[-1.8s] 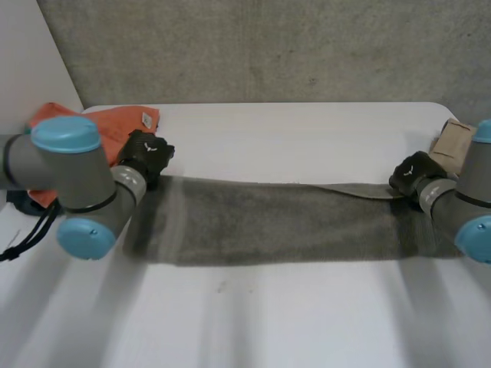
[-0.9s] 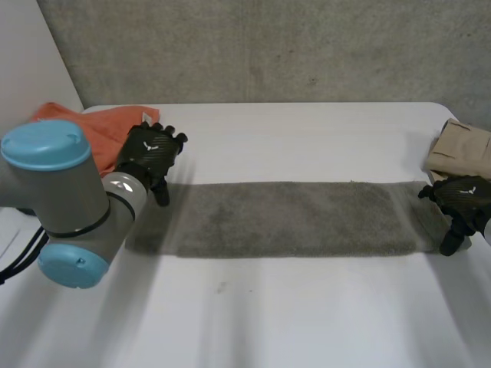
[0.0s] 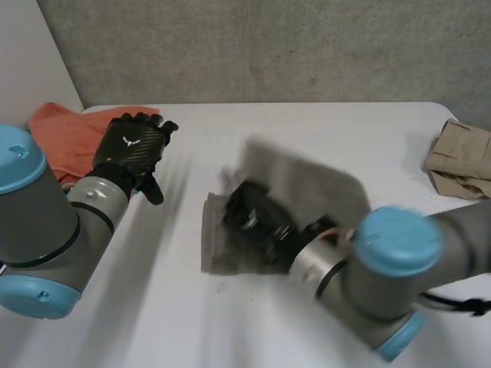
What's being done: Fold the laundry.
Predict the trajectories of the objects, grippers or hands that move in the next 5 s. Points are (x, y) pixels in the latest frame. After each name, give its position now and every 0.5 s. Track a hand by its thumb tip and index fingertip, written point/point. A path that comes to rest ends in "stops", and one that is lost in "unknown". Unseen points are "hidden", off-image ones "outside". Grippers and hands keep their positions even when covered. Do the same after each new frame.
gray towel: (290, 212) (282, 229) (266, 232) (263, 233) (262, 233) (261, 233) (268, 213) (355, 166) (464, 129) (463, 156) (463, 156)
left robot hand: (156, 201)/(175, 127) (175, 205)/(195, 130) (177, 198)/(196, 120) (214, 231)/(221, 166) (227, 209)/(243, 139) (248, 205)/(297, 120) (263, 213)/(324, 126) (265, 199)/(324, 109) (269, 186)/(327, 91) (269, 171)/(320, 81) (230, 91)/(254, 16)
right robot hand: (239, 241)/(226, 219) (357, 261)/(343, 224) (252, 268)/(222, 227) (281, 253)/(261, 198) (302, 250)/(275, 184) (289, 272)/(255, 205) (284, 247)/(260, 198) (373, 180)/(360, 144) (487, 123)/(480, 90) outside outside

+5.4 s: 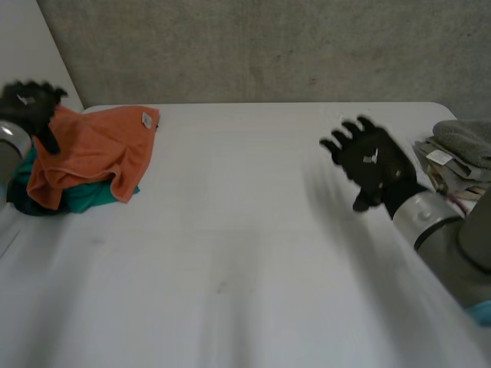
orange towel: (94, 152) (106, 153) (114, 153) (113, 153) (111, 151) (111, 149) (110, 147) (158, 172) (277, 238) (316, 251) (303, 222)
left robot hand: (54, 150)/(64, 94) (146, 95)/(156, 60) (160, 91)/(172, 53) (107, 133)/(120, 83) (119, 127)/(129, 94) (121, 118)/(131, 85) (122, 109)/(132, 75) (148, 128)/(161, 85) (210, 189)/(233, 123) (229, 221)/(257, 150) (222, 212)/(249, 150)
right robot hand: (357, 208)/(322, 142) (375, 213)/(344, 146) (386, 220)/(357, 153) (385, 230)/(357, 165) (384, 237)/(356, 173) (384, 238)/(356, 174) (384, 239)/(356, 176) (390, 242)/(361, 178) (405, 251)/(374, 183) (373, 229)/(346, 174) (331, 181)/(309, 145)

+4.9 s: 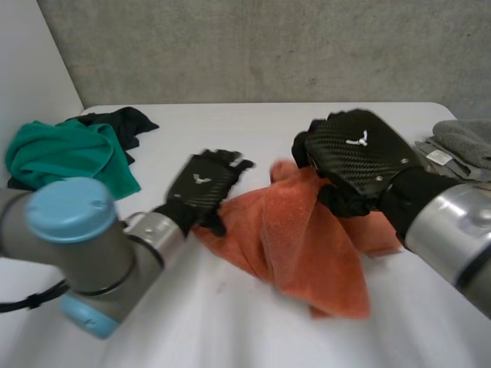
orange towel: (303, 234) (303, 176) (269, 220) (258, 254) (254, 242) (269, 145) (283, 113) (288, 157) (283, 159) (263, 97) (242, 35)
left robot hand: (220, 232)/(251, 164) (229, 129)/(242, 96) (192, 221)/(212, 179) (170, 240)/(199, 175) (187, 214)/(208, 173) (166, 144)/(180, 110) (166, 135)/(176, 90) (196, 193)/(203, 138) (215, 228)/(219, 166) outside outside
right robot hand: (324, 195)/(300, 159) (362, 121)/(347, 86) (349, 215)/(327, 180) (354, 227)/(316, 169) (344, 191)/(312, 155) (352, 128)/(332, 96) (342, 107)/(322, 70) (310, 129)/(285, 90) (290, 142)/(263, 102) outside outside

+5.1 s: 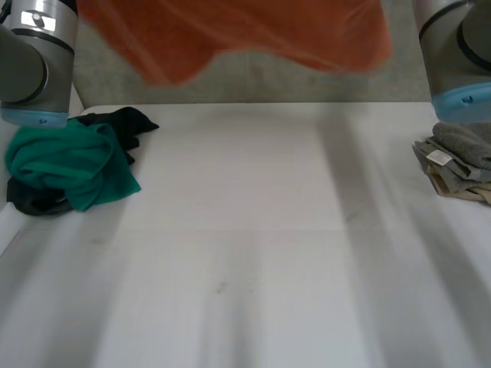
orange towel: (238, 23) (262, 134) (245, 171) (248, 168) (264, 178) (281, 188) (276, 185) (267, 178) (269, 203) stops
left robot hand: outside (127, 152)/(138, 118) (151, 151)/(167, 114) (152, 122)/(167, 90) (134, 134)/(146, 105) (116, 146)/(125, 120) (121, 175)/(132, 148) (132, 209)/(147, 180) (128, 220)/(151, 182) (137, 189)/(163, 143) (135, 207)/(160, 155)
right robot hand: outside (374, 174)/(357, 124) (323, 233)/(313, 167) (322, 214)/(315, 156) (376, 175)/(366, 137) (430, 135)/(416, 117) (426, 166)/(409, 146) (408, 215)/(387, 186) (406, 207)/(385, 177) (379, 159)/(367, 130) (404, 194)/(389, 165)

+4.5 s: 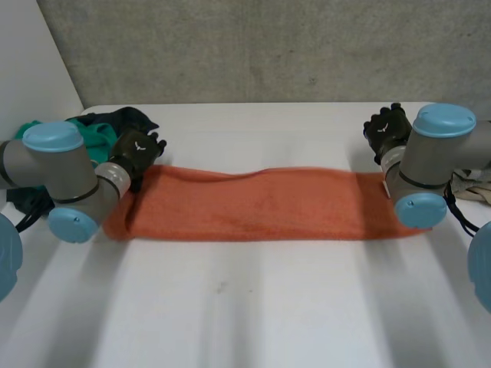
orange towel: (269, 205) (269, 205) (269, 205) (279, 206) (304, 210) (291, 204) (260, 210) (247, 223) (235, 227) stops
left robot hand: (137, 189)/(163, 143) (135, 207)/(160, 155) (134, 225)/(156, 167) (124, 237)/(137, 199) (118, 225)/(135, 183) (111, 214)/(134, 151) (147, 205)/(173, 138) (161, 201)/(183, 131) (169, 204)/(184, 133) (200, 232)/(217, 164) (221, 214)/(264, 139)
right robot hand: (379, 159)/(367, 130) (404, 194)/(389, 165) (428, 229)/(412, 199) (446, 233)/(427, 200) (462, 234)/(443, 201) (219, 188)/(203, 165) (274, 232)/(251, 185) (275, 264)/(238, 207) (240, 251)/(201, 195) (287, 222)/(264, 158) (273, 262)/(240, 199)

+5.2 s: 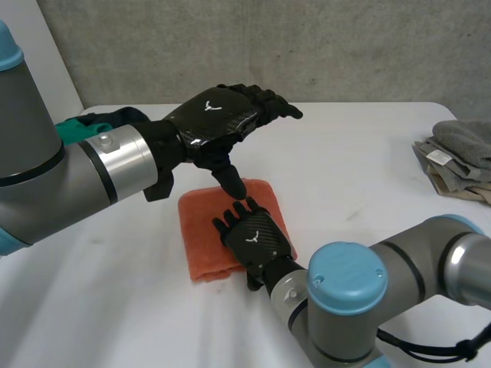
orange towel: (236, 229) (234, 228) (298, 126) (439, 127) (472, 146) stops
green towel: (74, 164) (74, 164) (74, 164) (74, 164) (74, 164) (74, 164) (73, 166) (148, 195) (274, 241) (270, 235) (267, 228)
left robot hand: (241, 195)/(300, 116) (245, 196)/(307, 117) (243, 145)/(304, 47) (253, 151)/(311, 55) (263, 159)/(325, 62) (239, 54)/(287, 13) (114, 126)/(133, 96) (128, 194)/(139, 150) (249, 226)/(269, 159) (246, 213)/(267, 158) (244, 200)/(265, 157)
right robot hand: (253, 287)/(216, 222) (247, 258)/(217, 207) (316, 125)/(298, 82) outside outside outside (363, 243)/(331, 181) (375, 236)/(346, 173) (395, 225)/(373, 160) (361, 230)/(343, 176) (326, 234)/(312, 192)

